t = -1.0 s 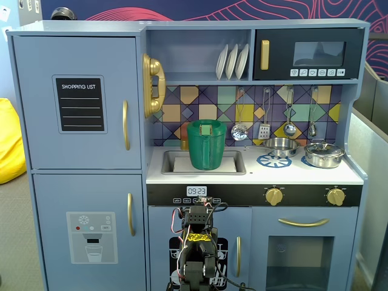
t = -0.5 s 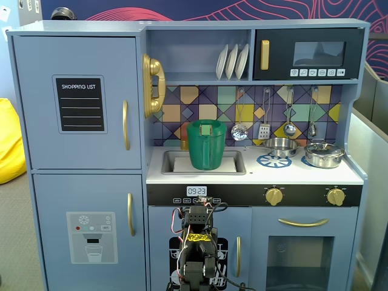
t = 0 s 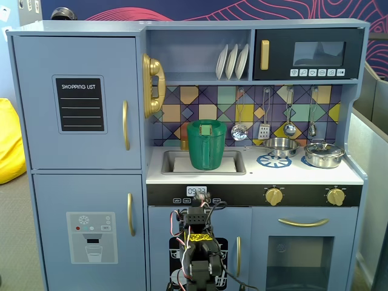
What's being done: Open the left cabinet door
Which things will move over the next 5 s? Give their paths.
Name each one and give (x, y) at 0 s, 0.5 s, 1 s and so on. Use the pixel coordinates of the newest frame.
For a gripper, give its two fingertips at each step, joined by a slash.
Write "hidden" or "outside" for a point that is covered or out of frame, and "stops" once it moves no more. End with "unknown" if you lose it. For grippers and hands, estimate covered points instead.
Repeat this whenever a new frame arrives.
blue cabinet door with shopping list: (80, 103) (80, 103) (80, 103) (79, 104) (76, 107) (76, 107) (77, 107) (65, 112) (57, 114) stops
gripper: (201, 254)/(197, 253) (162, 184)/(157, 185) (137, 137)/(129, 139) (125, 128)/(116, 132) (97, 135)/(90, 140) (132, 130)/(126, 133) (157, 134)/(151, 137) (116, 148)/(113, 152) (100, 152)/(98, 154) (188, 187)/(187, 188) (207, 252)/(207, 251)

